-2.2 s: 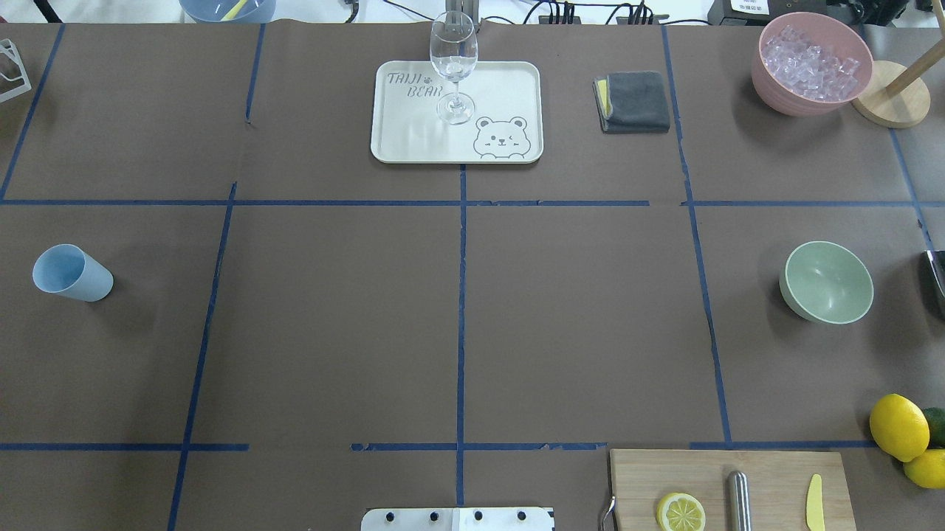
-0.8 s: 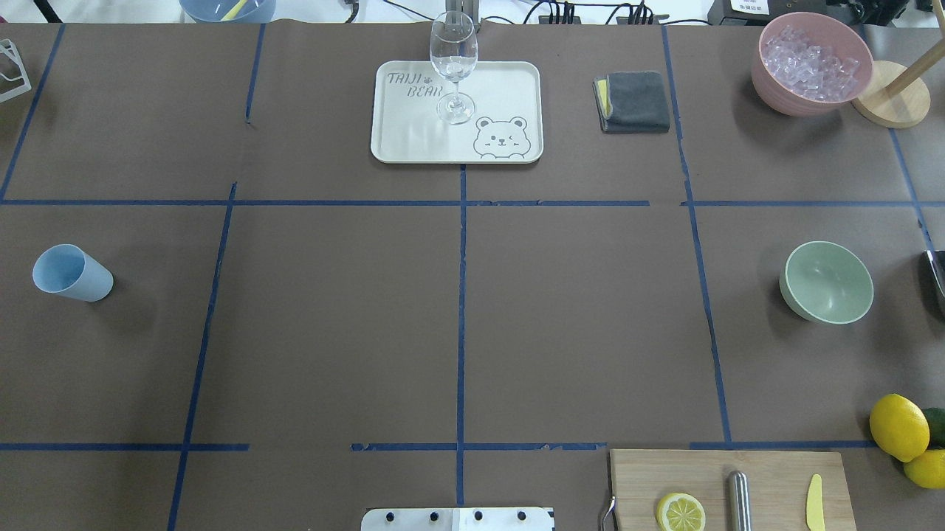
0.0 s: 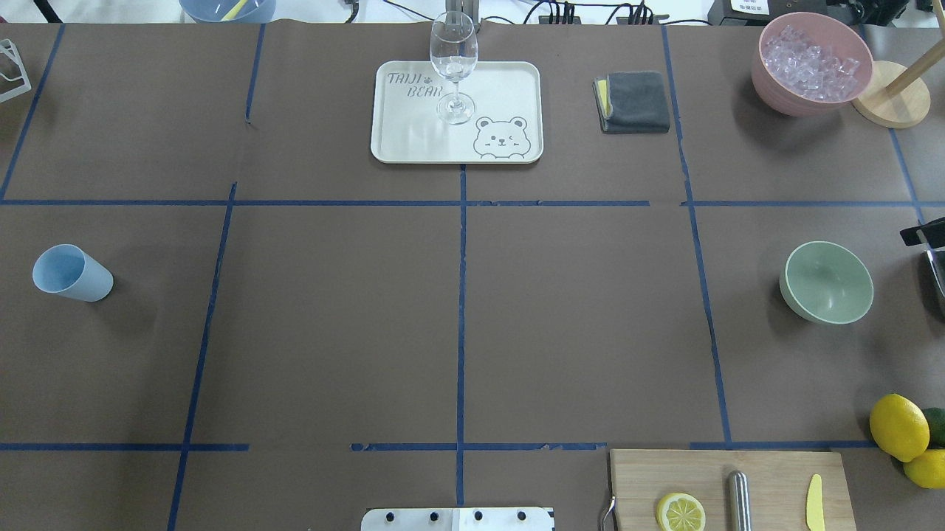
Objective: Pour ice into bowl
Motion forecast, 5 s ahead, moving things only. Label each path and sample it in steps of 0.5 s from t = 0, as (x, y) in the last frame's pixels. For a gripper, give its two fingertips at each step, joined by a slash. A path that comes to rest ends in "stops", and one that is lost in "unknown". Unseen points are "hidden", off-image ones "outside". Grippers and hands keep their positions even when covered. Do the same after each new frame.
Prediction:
green bowl: (827, 283) (827, 283) (824, 282) (786, 271) (748, 261) (624, 242) (466, 250) (392, 266) (390, 278) (388, 290) (387, 296)
robot's right gripper: (909, 238)/outside (877, 265)/(926, 248) (839, 292)/(885, 279) (842, 292)/(860, 286) (811, 265)/(813, 265) (652, 236)/(654, 235) (498, 255)/(501, 255) (423, 277)/(426, 277) (430, 296)/(432, 296) (419, 292)/(430, 292) (399, 254)/(454, 256)

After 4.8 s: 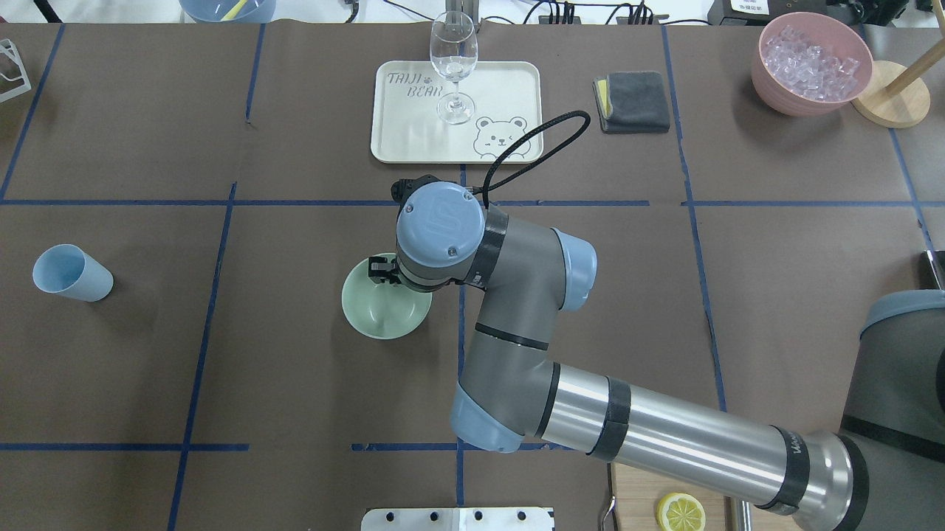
robot's left gripper: outside outside outside outside outside outside outside/(44, 279) (14, 305)/(69, 306) (36, 300)/(88, 301) (58, 295)/(106, 297) (61, 286)/(109, 290)
robot's right gripper: (401, 280)/(436, 280) (443, 212)/(502, 213) (634, 155)/(691, 141) (838, 147)/(889, 124) (932, 192)/outside (944, 201)/outside outside outside stops

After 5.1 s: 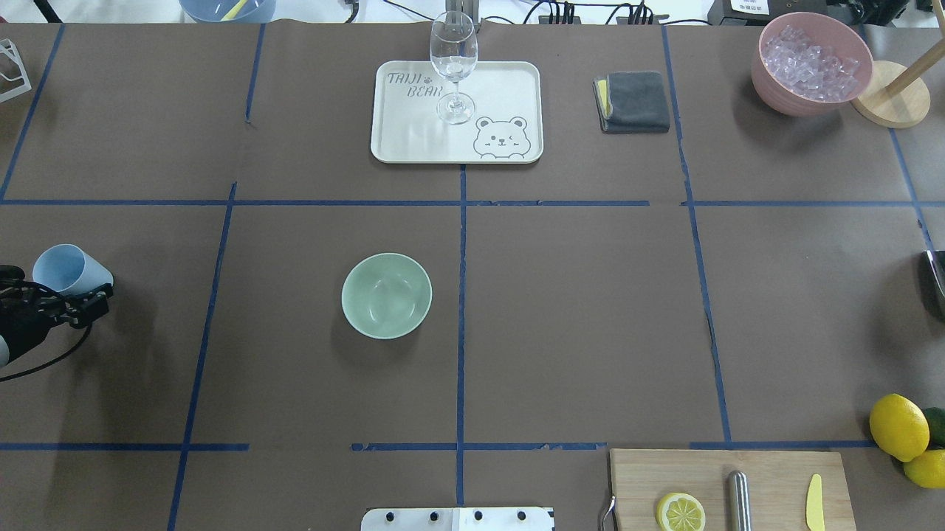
light blue cup: (72, 273) (74, 271) (72, 257) (63, 223) (91, 185) (164, 161) (230, 173) (292, 209) (318, 229) (324, 234) (330, 238)
pile of ice cubes: hidden hidden hidden hidden hidden (168, 168) (230, 177) (289, 211) (321, 234) (335, 246) (350, 258)
robot's left gripper: (61, 284)/(108, 289) (56, 275)/(103, 280) (67, 269)/(108, 272) (56, 231)/(96, 240) (78, 174)/(120, 196) (146, 141)/(186, 166) (205, 154)/(243, 183) (286, 194)/(315, 224) (314, 214)/(329, 244) (326, 216)/(326, 243) (335, 222)/(323, 247)

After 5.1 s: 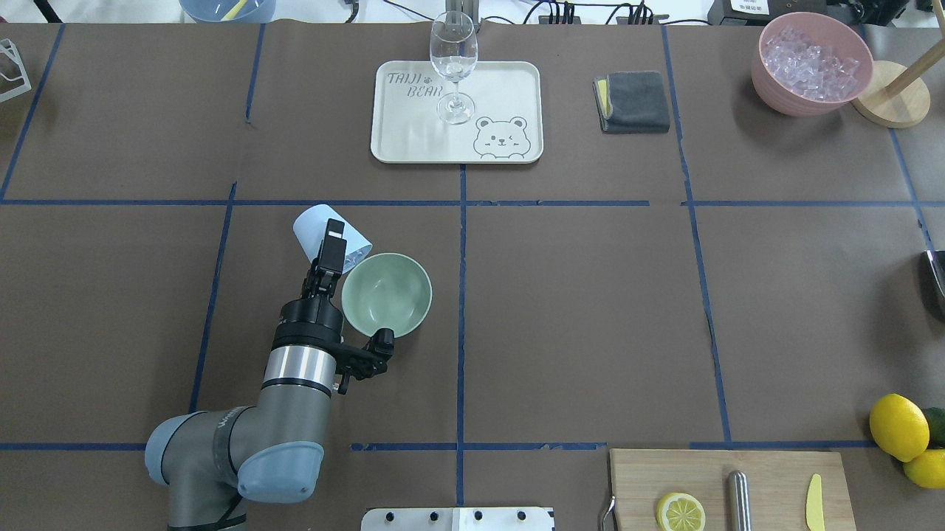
light blue cup: (331, 239) (335, 244) (339, 248) (340, 247) (341, 244) (329, 223) (320, 211) (306, 192) (248, 178) (190, 163) (115, 176)
pile of ice cubes: (351, 260) (370, 278) (388, 297) stops
robot's left gripper: (336, 224)/(324, 248) (344, 233)/(327, 255) (347, 237)/(329, 258) (347, 238)/(329, 259) (345, 231)/(333, 254) (321, 201)/(331, 229) (300, 190)/(341, 218) (301, 173)/(350, 191) (289, 175)/(334, 195) (216, 148)/(258, 161) (93, 183)/(135, 189)

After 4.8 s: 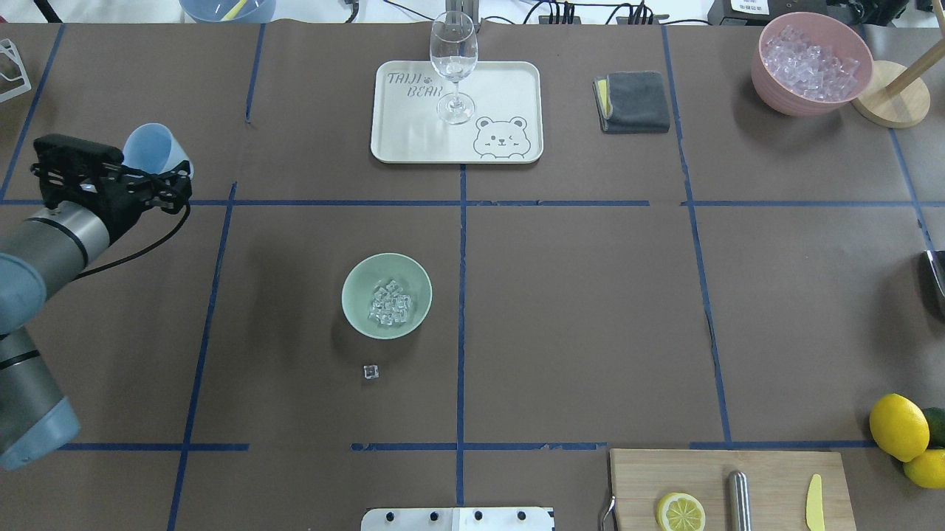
light blue cup: (156, 155) (61, 203) (53, 225) (55, 241) (57, 257) (67, 269) (71, 276) stops
robot's left gripper: (144, 160)/(185, 169) (46, 208)/(86, 210) (40, 229)/(79, 229) (58, 251)/(96, 253) (48, 259)/(86, 262) (59, 272)/(96, 276) (49, 273)/(100, 278) (52, 258)/(106, 270) (5, 207)/(64, 227) outside outside

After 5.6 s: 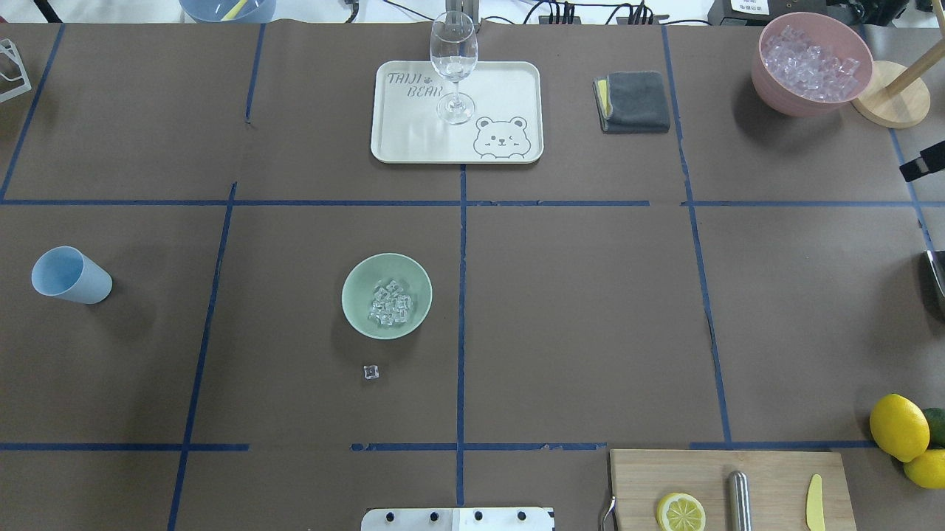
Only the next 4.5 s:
green bowl: (387, 296) (387, 296) (387, 296) (387, 296) (387, 296) (387, 296) (381, 296) (374, 278) (460, 214) (658, 192)
pile of ice cubes: (390, 304) (390, 304) (390, 304) (390, 304) (390, 304) (390, 304) (385, 305) (379, 288) (458, 230) (645, 209)
robot's right gripper: (901, 175)/outside (709, 176)/(762, 161) (517, 222)/(581, 217) (396, 254)/(459, 254) (380, 276)/(436, 274) (396, 285)/(448, 283) (416, 297)/(426, 297) (417, 283)/(420, 283) (501, 215)/(504, 215) (694, 186)/(696, 185)

